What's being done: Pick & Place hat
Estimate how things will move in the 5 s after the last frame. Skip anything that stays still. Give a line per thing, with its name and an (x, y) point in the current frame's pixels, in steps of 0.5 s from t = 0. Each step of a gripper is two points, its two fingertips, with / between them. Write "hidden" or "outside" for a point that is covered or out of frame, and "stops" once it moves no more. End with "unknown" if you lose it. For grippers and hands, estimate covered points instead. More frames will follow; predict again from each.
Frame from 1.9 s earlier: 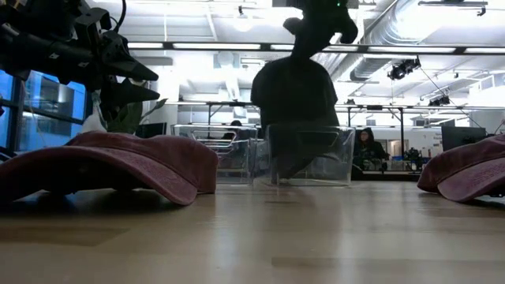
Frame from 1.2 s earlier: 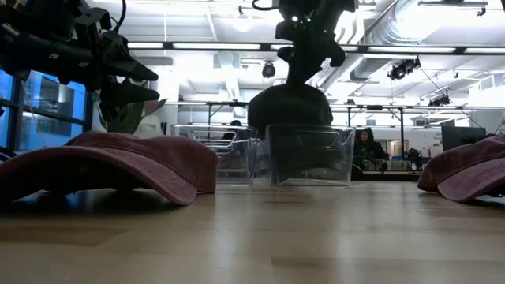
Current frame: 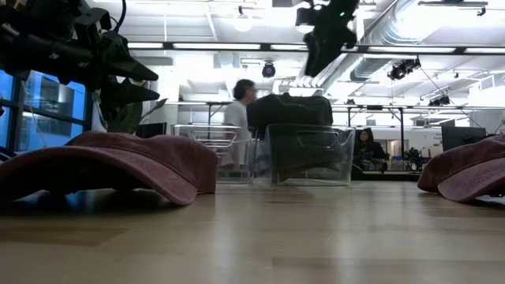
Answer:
robot's right gripper: (311, 75)/(306, 74) (349, 53)/(340, 58) (383, 25)/(368, 41) (423, 51)/(415, 73) (434, 78)/(429, 97) (436, 96)/(436, 108) (466, 98)/(475, 107) (478, 120)/(499, 127) (472, 138)/(497, 143) (466, 150)/(483, 154) (472, 160)/(490, 163)

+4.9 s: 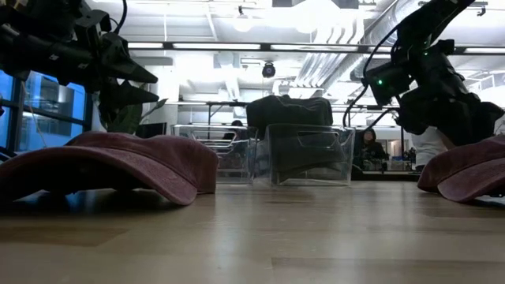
maroon baseball cap: (472, 170) (472, 171) (469, 172) (467, 172) (467, 172) (467, 172) (467, 173) (468, 175) (468, 179) (466, 180) (451, 174)
robot's right gripper: (471, 156)/(489, 159) (478, 170)/(500, 176) (467, 171)/(484, 177) (463, 126)/(483, 131) outside (470, 139)/outside (480, 152)/outside (481, 172)/outside (490, 202)/outside (480, 197)/(481, 197) (435, 167)/(435, 167)

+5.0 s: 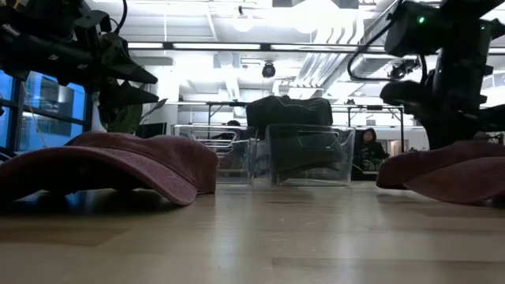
maroon baseball cap: (451, 174) (456, 167) (454, 135) (451, 107) (449, 93) (452, 93) (454, 93) (454, 93) (453, 94) (450, 96) (447, 98)
robot's left gripper: (158, 98)/(157, 82) (158, 98)/(157, 82) (158, 98)/(157, 82) (158, 98)/(157, 82) (158, 98)/(157, 82) (157, 99)/(157, 80) (159, 95)/(160, 75) (187, 79)/(189, 60) (232, 64)/(237, 39) (262, 45)/(270, 7) (313, 39)/outside
robot's right gripper: (435, 167)/(435, 167) (437, 150)/(437, 150) (441, 126)/(441, 126) (426, 77)/(426, 77) (427, 69)/(427, 69) (433, 71)/(433, 71) (434, 72)/(434, 72) (434, 72)/(434, 72) (426, 72)/(426, 72) stops

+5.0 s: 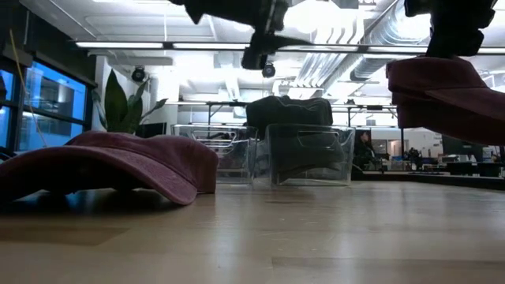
maroon baseball cap: (447, 98) (418, 94) (390, 91) (361, 88) (361, 90) (355, 89) (344, 84) (327, 71) (317, 51) (310, 50) (301, 47)
robot's left gripper: (313, 39)/outside (313, 34)/outside (268, 43)/(282, 7) (253, 40)/(265, 7) (253, 40)/(265, 8) (253, 37)/(265, 4) (256, 31)/outside (259, 39)/(272, 7) (262, 46)/(273, 16) (270, 32)/(279, 0) (273, 26)/outside
robot's right gripper: (424, 72)/(424, 72) (409, 67)/(409, 67) (367, 53)/(367, 53) (334, 65)/(334, 65) (336, 69)/(336, 69) (332, 67)/(332, 67) (319, 61)/(319, 61) (303, 45)/(303, 45) (296, 21)/(296, 21) (290, 20)/(290, 20) (284, 16)/(284, 16)

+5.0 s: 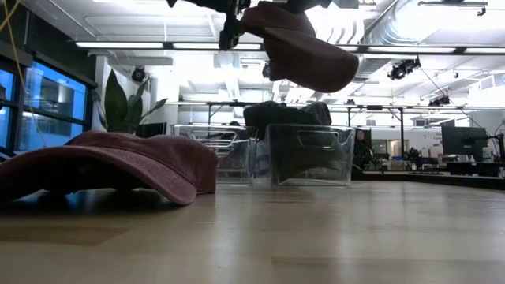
maroon baseball cap: (301, 47) (301, 46) (301, 46) (281, 59) (268, 58) (243, 54) (219, 64) (211, 76) (203, 88) (192, 90) (191, 89)
robot's left gripper: (273, 26)/outside (275, 20)/outside (277, 12)/(277, 12) (277, 13)/(277, 12) (270, 15)/(270, 15) (251, 13)/(251, 13) (230, 23)/(230, 22) (225, 37)/(225, 37) (217, 58)/(217, 58) (205, 56)/(205, 56) (217, 57)/(217, 57)
robot's right gripper: (284, 16)/(284, 16) (282, 15)/(282, 15) (282, 15)/(282, 15) (284, 14)/(286, 20) outside/(331, 3) (336, 7)/(342, 15) (337, 21)/(343, 28) stops

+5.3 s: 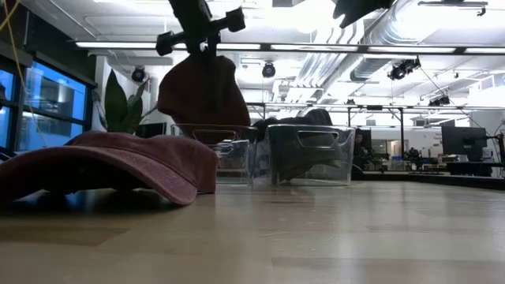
maroon baseball cap: (204, 98) (196, 99) (199, 110) (206, 127) (210, 141) stops
robot's left gripper: (217, 65)/(217, 65) (209, 65)/(209, 65) (223, 73)/(223, 73) (231, 97)/(231, 97) (242, 118)/(242, 118) (240, 123)/(244, 121) (234, 123)/(251, 116) (233, 106)/(250, 97) (221, 95)/(239, 87) (217, 81)/(233, 71) (218, 69)/(234, 54)
robot's right gripper: (334, 19)/(341, 27) (334, 19)/(341, 27) (334, 19)/(341, 27) (334, 18)/(341, 27) (334, 18)/(341, 27) (335, 17)/(340, 27) (335, 17)/(341, 27) (335, 17)/(340, 26) (335, 17)/(340, 26) (335, 16)/(340, 26) (341, 6)/(340, 21)

